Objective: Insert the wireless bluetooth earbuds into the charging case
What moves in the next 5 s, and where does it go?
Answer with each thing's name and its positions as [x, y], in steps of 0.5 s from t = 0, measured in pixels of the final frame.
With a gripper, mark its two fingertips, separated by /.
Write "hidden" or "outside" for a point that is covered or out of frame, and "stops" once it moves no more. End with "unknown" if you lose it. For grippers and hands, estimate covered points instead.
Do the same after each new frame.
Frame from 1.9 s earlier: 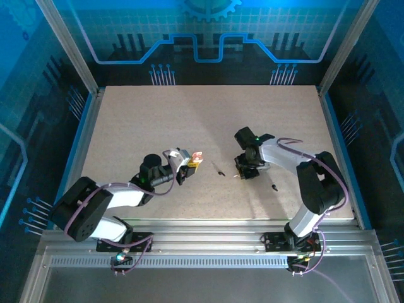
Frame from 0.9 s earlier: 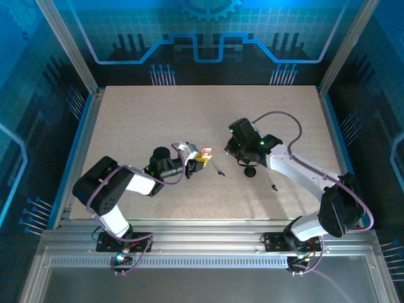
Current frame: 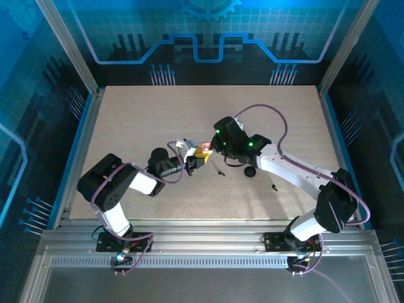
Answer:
pink charging case: [207, 148] [207, 148] [206, 148] [206, 147] [206, 146] [205, 144] [204, 146] [203, 149] [202, 153] [203, 156] [203, 157]
pink earbud: hidden hidden hidden hidden hidden [208, 143] [207, 146] [206, 149] [206, 154] [206, 156] hidden
robot's left gripper: [206, 151]/[208, 154] [206, 151]/[208, 153] [206, 150]/[208, 153] [206, 150]/[208, 152] [206, 148]/[208, 151] [206, 146]/[207, 149] [203, 148]/[205, 151] [202, 151]/[203, 154] [201, 156]/[203, 159] [202, 159]/[203, 162] [203, 160]/[204, 163]
robot's right gripper: [215, 142]/[217, 143] [213, 143]/[215, 144] [213, 144]/[215, 145] [211, 144]/[216, 146] [211, 144]/[217, 146] [213, 137]/[221, 138] [212, 141]/[221, 139] [210, 150]/[219, 143] [212, 155]/[219, 143] [214, 168]/[217, 152] [211, 167]/[212, 150]

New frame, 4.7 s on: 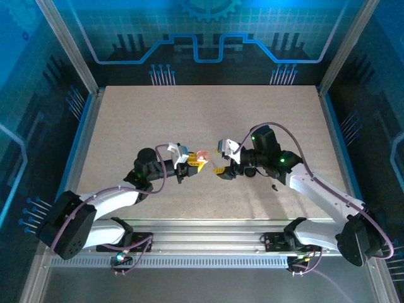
pink charging case: [203, 157] [203, 157] [204, 158] [204, 159] [202, 149] [199, 139] [199, 142] [200, 150] [198, 158] [195, 159] [194, 160]
robot's left gripper: [202, 159]/[203, 162] [202, 160]/[204, 163] [203, 160]/[204, 164] [203, 161]/[204, 164] [201, 145]/[203, 146] [197, 142]/[199, 141] [198, 145]/[201, 144] [200, 151]/[202, 149] [198, 160]/[200, 158] [191, 164]/[196, 159] [180, 156]/[189, 151]
robot's right gripper: [214, 170]/[216, 153] [209, 165]/[211, 148] [207, 169]/[207, 153] [214, 169]/[213, 156] [219, 159]/[225, 149] [227, 155]/[237, 152] [227, 155]/[238, 154] [227, 155]/[237, 154] [227, 156]/[237, 155] [227, 157]/[238, 156] [230, 158]/[242, 157]

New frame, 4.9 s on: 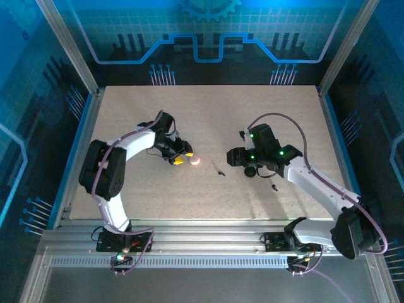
black charging case: [250, 172] [250, 172] [250, 172] [251, 172] [248, 169] [241, 162] [232, 158] [221, 160] [217, 160] [218, 159] [220, 164]
robot's left gripper: [183, 161]/[191, 156] [169, 161]/[178, 157] [165, 165]/[175, 162] [166, 165]/[175, 163] [167, 166]/[176, 164] [189, 161]/[196, 164] [207, 163]/[212, 171] [216, 161]/[220, 169] [217, 160]/[220, 166] [218, 160]/[220, 163] [218, 169]/[220, 172]
robot's right gripper: [229, 158]/[241, 157] [241, 159]/[255, 159] [243, 168]/[258, 165] [244, 172]/[256, 169] [246, 172]/[255, 170] [241, 151]/[250, 152] [225, 154]/[231, 157] [215, 158]/[221, 161] [215, 157]/[221, 160] [212, 157]/[222, 160] [222, 162]/[230, 151]

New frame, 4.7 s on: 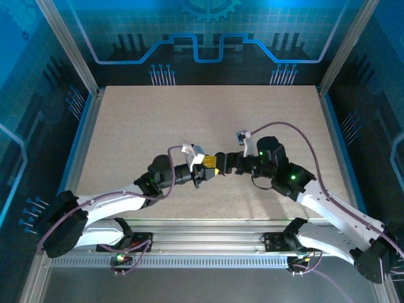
black charging case: [220, 158] [221, 167] [222, 172] [222, 172] [222, 173] [223, 174] [222, 179] stops
robot's left gripper: [218, 161]/[220, 165] [219, 172]/[220, 175] [220, 175]/[221, 178] [221, 174]/[221, 178] [221, 175]/[221, 178] [221, 175]/[221, 179] [216, 174]/[218, 187] [216, 176]/[217, 189] [217, 181]/[218, 186] [220, 179]/[220, 184] [221, 177]/[222, 186]
robot's right gripper: [214, 159]/[225, 157] [228, 169]/[232, 154] [229, 177]/[228, 165] [229, 179]/[227, 171] [229, 179]/[227, 171] [228, 177]/[226, 172] [228, 179]/[228, 176] [226, 182]/[225, 179] [225, 184]/[223, 179] [229, 187]/[228, 177] [228, 183]/[227, 180]

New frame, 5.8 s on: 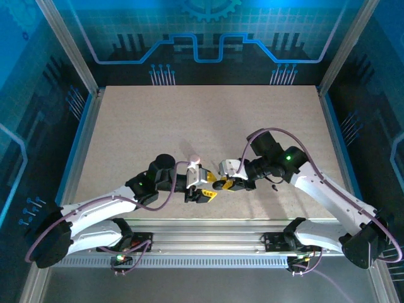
black charging case: [219, 185] [218, 185] [218, 184] [218, 182] [220, 180] [208, 175] [195, 174] [186, 174] [182, 174] stops
robot's left gripper: [216, 181]/[217, 194] [217, 182]/[217, 193] [218, 185]/[218, 190] [218, 185]/[218, 189] [219, 182]/[219, 187] [209, 180]/[210, 183] [194, 176]/[196, 179] [186, 178]/[188, 180] [182, 178]/[184, 180] stops
robot's right gripper: [224, 186]/[223, 182] [222, 186]/[222, 182] [222, 186]/[221, 183] [223, 186]/[221, 178] [227, 172]/[227, 163] [228, 166]/[231, 157] [222, 167]/[226, 160] [214, 176]/[217, 169] [212, 174]/[214, 167] [215, 173]/[219, 168] [217, 174]/[221, 168]

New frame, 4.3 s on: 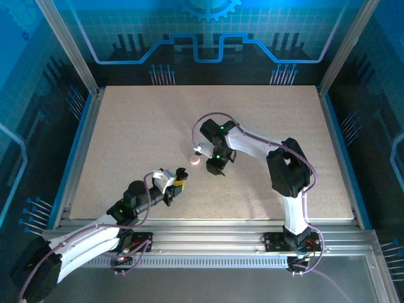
black charging case: [181, 174] [180, 174] [180, 174] [180, 174] [183, 173] [191, 169] [199, 165] [204, 163] [207, 162] stops
black earbud: [222, 174] [222, 174] hidden hidden hidden hidden [222, 161] [218, 161] [212, 160] [208, 161] [207, 160]
robot's left gripper: [181, 178]/[184, 180] [180, 177]/[182, 180] [180, 177]/[182, 180] [180, 177]/[182, 180] [180, 179]/[183, 181] [186, 180]/[188, 182] [199, 168]/[201, 171] [205, 166]/[207, 169] stops
robot's right gripper: [214, 172]/[217, 167] [216, 174]/[220, 168] [218, 175]/[222, 169] [219, 177]/[223, 172] [220, 174]/[222, 172] [219, 168]/[221, 167] [222, 160]/[224, 158] [220, 161]/[222, 158] [214, 161]/[216, 158] [209, 158]/[211, 155] [208, 157]/[209, 155]

